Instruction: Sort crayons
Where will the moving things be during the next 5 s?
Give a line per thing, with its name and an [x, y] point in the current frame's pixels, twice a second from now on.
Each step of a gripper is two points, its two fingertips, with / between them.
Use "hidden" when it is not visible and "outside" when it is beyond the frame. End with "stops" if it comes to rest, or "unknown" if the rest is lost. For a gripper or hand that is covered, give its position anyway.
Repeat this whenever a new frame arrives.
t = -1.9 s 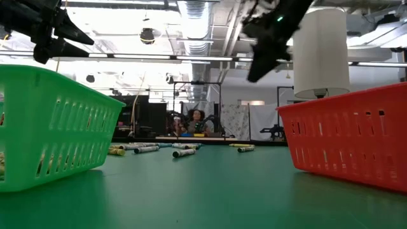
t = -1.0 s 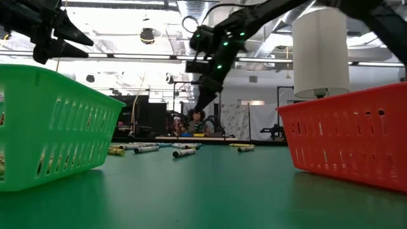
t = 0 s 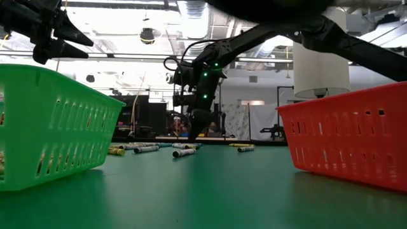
blue crayon: [193, 144] [195, 145] [196, 145] [197, 145] [198, 133] [205, 105] [221, 81] hidden hidden hidden hidden
robot's right gripper: [190, 141]/[189, 140] [194, 143]/[193, 142] [199, 146]/[199, 145] [199, 146]/[199, 146] [198, 131]/[198, 131] [208, 97]/[208, 97] [229, 81]/[229, 81] [269, 78]/[269, 78] [339, 89]/[339, 89] [401, 102]/[401, 102] outside

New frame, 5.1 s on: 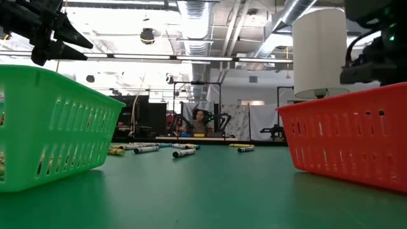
blue crayon: [192, 146] [192, 146] [192, 146] [192, 146] [192, 146] [192, 146] [192, 146] [192, 146] [198, 146] [207, 147] [214, 139]
robot's right gripper: outside [405, 151]/[406, 151] [398, 147]/[406, 147] [340, 93]/[345, 93] [244, 82]/[248, 84] [207, 113]/[211, 115] [189, 132]/[193, 133] [192, 140]/[195, 140] [192, 147]/[196, 147] [208, 153]/[211, 153] [214, 155]/[215, 155]

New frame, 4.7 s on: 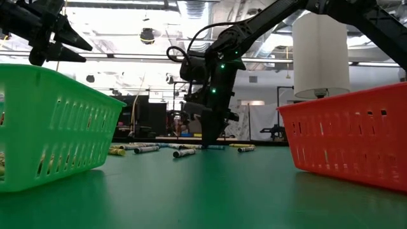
blue crayon: [211, 147] [217, 134] [222, 124] hidden hidden hidden hidden hidden hidden hidden hidden
robot's right gripper: [212, 154]/[214, 154] [213, 150]/[213, 150] [223, 115]/[223, 115] [271, 97]/[271, 97] [347, 94]/[347, 94] [389, 104]/[389, 104] [389, 120]/[389, 120] [386, 146]/[386, 146] [385, 154]/[387, 154] [381, 138]/[388, 138] [319, 89]/[323, 93]

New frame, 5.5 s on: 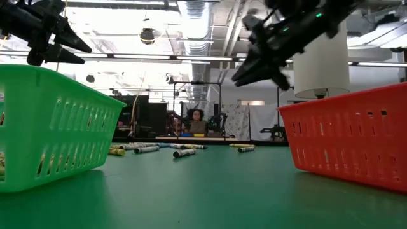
blue crayon: [156, 144] [156, 144] [156, 144] [156, 144] [156, 144] [156, 144] [156, 144] [156, 145] [155, 145] [155, 142] [159, 130]
blue crayon: [164, 145] [164, 145] [164, 145] [164, 145] [164, 145] [164, 145] [165, 145] [167, 145] [170, 145] [174, 146] [182, 146]
black-tipped gray crayon: [198, 147] [198, 147] [198, 147] [198, 147] [198, 147] [198, 147] [198, 147] [198, 147] [198, 147] [200, 147] [212, 146]
robot's right gripper: [232, 80]/[234, 83] [183, 83]/[185, 85] [148, 90]/[150, 90] [149, 118]/[151, 118] [147, 140]/[151, 141] [145, 139]/[149, 138] [141, 136]/[144, 135] [147, 143]/[150, 142] [156, 149]/[158, 148] [160, 149]/[160, 149] [163, 128]/[163, 128]

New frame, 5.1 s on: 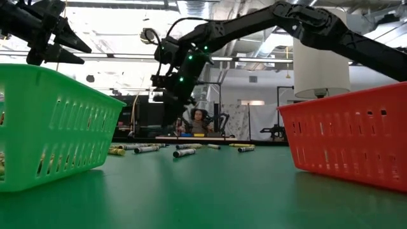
blue crayon: [160, 127] [198, 112] [251, 97] [296, 86] hidden hidden hidden hidden hidden hidden hidden
gray crayon: [184, 146] [192, 146] [196, 147] stops
yellow crayon: [195, 146] [204, 147] [209, 147] stops
black-tipped gray crayon: [214, 146] [234, 146] [244, 147] [251, 148] stops
robot's right gripper: [165, 125]/[165, 125] [201, 107]/[201, 107] [229, 84]/[229, 84] [322, 86]/[322, 86] [405, 96]/[406, 96] [406, 131]/[406, 131] outside [403, 148]/outside [375, 118]/[381, 118] [277, 90]/[281, 92] [221, 90]/[224, 93]

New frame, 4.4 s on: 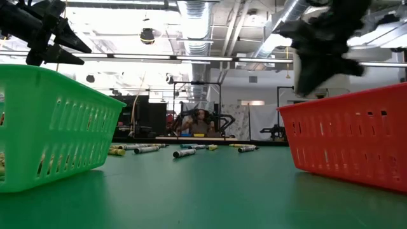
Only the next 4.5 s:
robot's right gripper: [296, 93]/[301, 96] [227, 86]/[230, 89] [198, 92]/[200, 93] [185, 105]/[184, 104] [187, 131]/[185, 129] [189, 137]/[187, 135] [187, 138]/[184, 136] [190, 149]/[187, 146] [189, 148]/[189, 148] [193, 143]/[193, 143]

